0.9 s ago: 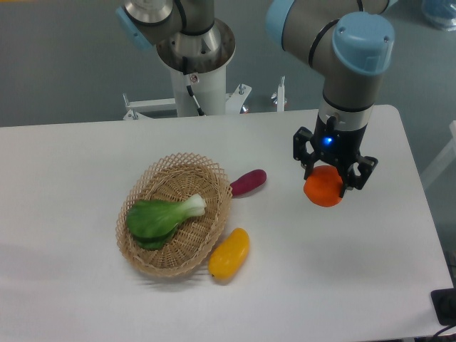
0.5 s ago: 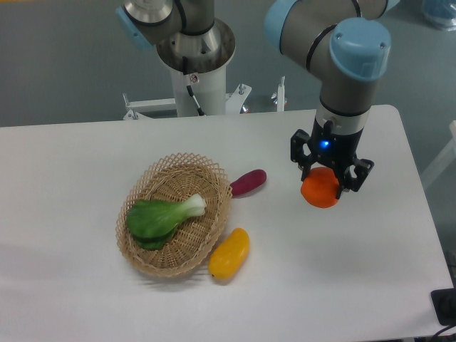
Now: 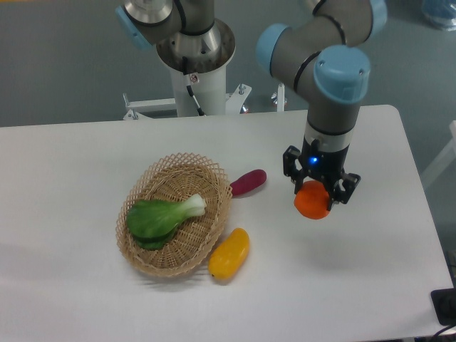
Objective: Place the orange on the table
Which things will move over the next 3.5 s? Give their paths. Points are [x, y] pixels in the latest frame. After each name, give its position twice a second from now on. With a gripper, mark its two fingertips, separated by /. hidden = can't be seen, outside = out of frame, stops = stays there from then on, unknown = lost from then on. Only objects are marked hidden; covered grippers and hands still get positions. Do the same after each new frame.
orange: [313, 200] [299, 213] [283, 226] [280, 227] [279, 227] [275, 230] stops
gripper: [326, 206]/[301, 194] [314, 220]/[291, 208] [295, 229]/[273, 219] [293, 231]/[269, 221] [294, 232]/[266, 220] [301, 234]/[265, 218] [311, 234]/[273, 218] [342, 229]/[298, 215]

